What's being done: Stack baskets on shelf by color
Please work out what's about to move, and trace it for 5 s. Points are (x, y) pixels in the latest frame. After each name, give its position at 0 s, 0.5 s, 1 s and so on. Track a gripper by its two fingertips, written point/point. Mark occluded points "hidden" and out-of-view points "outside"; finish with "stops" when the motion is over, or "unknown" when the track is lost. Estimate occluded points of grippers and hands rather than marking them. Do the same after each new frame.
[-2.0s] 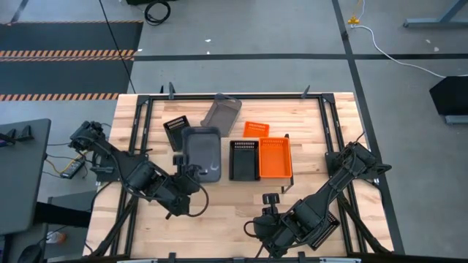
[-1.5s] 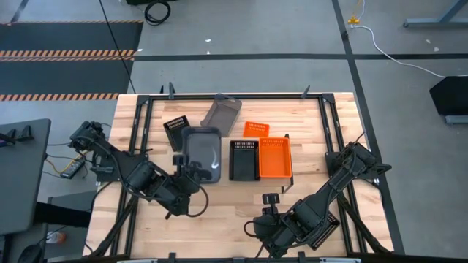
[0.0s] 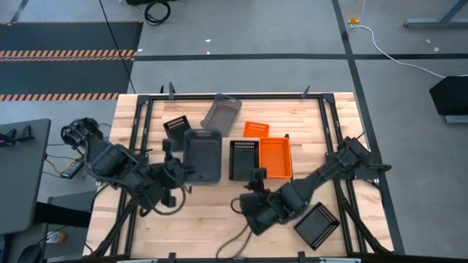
robot's left gripper: (196, 167)/(196, 170) (184, 158)/(184, 161) (183, 157)/(183, 161) (182, 155)/(183, 159) (182, 155)/(183, 159) (182, 155)/(183, 158) (182, 156)/(183, 158) (182, 156)/(182, 159) (179, 148)/(179, 150) (170, 130)/(170, 131) (178, 125)/(178, 127)
robot's right gripper: (245, 194)/(244, 186) (243, 189)/(242, 182) (243, 182)/(243, 174) (241, 184)/(241, 176) (239, 182)/(239, 180) (237, 180)/(237, 179) (236, 182)/(236, 180) (235, 183)/(236, 180) (232, 190)/(232, 181) (243, 208)/(243, 198) (275, 236)/(278, 226)

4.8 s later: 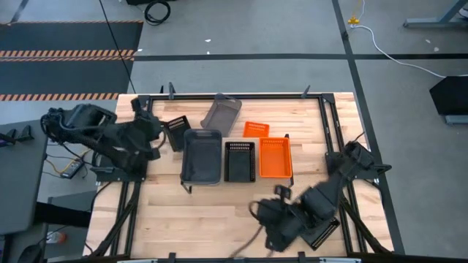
robot's left gripper: (170, 124)/(171, 125) (183, 118)/(183, 120) (176, 122)/(177, 124) (173, 150)/(174, 152) (180, 148)/(180, 151) (180, 144)/(181, 148) (178, 139)/(180, 143) (178, 140)/(180, 144) (175, 141)/(177, 144) (166, 138)/(169, 141) (169, 142)/(172, 145)
robot's right gripper: (263, 225)/(265, 215) (293, 243)/(296, 234) (296, 233)/(300, 224) (294, 230)/(298, 222) (293, 232)/(298, 224) (293, 233)/(297, 225) (293, 233)/(297, 225) (292, 233)/(297, 225) (293, 233)/(297, 225) (294, 231)/(297, 223) (294, 228)/(298, 220)

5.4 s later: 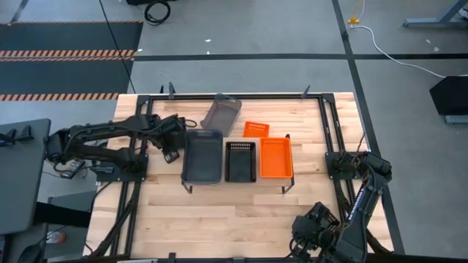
black basket: (175, 134) (175, 134) (175, 134) (175, 131) (175, 128) (173, 126) (173, 125) (173, 125) (172, 122) (176, 107) (195, 106)
robot's left gripper: (172, 146)/(174, 150) (172, 147)/(174, 151) (172, 149)/(174, 153) (172, 149)/(174, 153) (178, 146)/(180, 150) (177, 141)/(179, 146) (176, 138)/(177, 141) (174, 133)/(178, 141) (174, 136)/(175, 137) (172, 123)/(172, 124) (190, 120)/(190, 121)

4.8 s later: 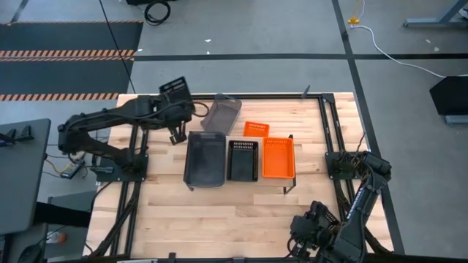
black basket: (178, 97) (213, 117) (231, 143) (240, 157) (245, 162) (246, 161) (246, 161) (246, 161) (246, 160) stops
robot's left gripper: (179, 117)/(179, 118) (206, 137)/(206, 138) (223, 168)/(223, 169) (227, 178)/(227, 179) (227, 176)/(227, 182) (227, 175)/(227, 182) (225, 188)/(224, 196) (216, 187)/(218, 194) (208, 192)/(210, 200) stops
robot's right gripper: (293, 227)/(296, 218) (291, 225)/(294, 216) (291, 225)/(294, 216) (291, 225)/(294, 216) (291, 225)/(294, 217) (290, 224)/(294, 216) (285, 219)/(288, 210) (272, 209)/(274, 200) (259, 190)/(260, 183) (257, 184)/(258, 176) (256, 180)/(257, 172)

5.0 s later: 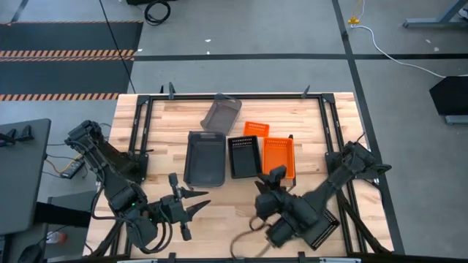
black basket: (317, 226) (317, 226) (317, 226) (317, 226) (317, 226) (317, 226) (317, 226) (317, 225) (318, 223) (317, 221) (307, 219)
robot's right gripper: (256, 180)/(257, 172) (254, 171)/(255, 163) (249, 178)/(250, 169) (248, 175)/(248, 167) (274, 216)/(277, 206) (300, 243)/(306, 237) (299, 241)/(306, 235) (303, 239)/(308, 233) (301, 239)/(307, 233) (307, 233)/(312, 227) (301, 235)/(301, 234)

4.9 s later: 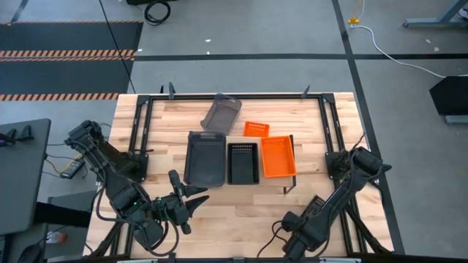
black basket: (313, 218) (282, 223) (250, 224) (248, 203) (248, 177) (247, 171) (246, 164) (245, 160) stops
robot's left gripper: (208, 189)/(209, 196) (208, 189)/(209, 196) (216, 224)/(214, 233) (218, 218)/(216, 227) (219, 213)/(218, 222) stops
robot's right gripper: (304, 234)/(304, 233) (276, 239)/(277, 238) (259, 243)/(259, 242) (263, 218)/(263, 217) (252, 187)/(252, 186) (249, 175)/(249, 173) (251, 176)/(251, 169) (245, 145)/(246, 134) (246, 106)/(247, 98) (252, 96)/(252, 89) (259, 105)/(259, 99)

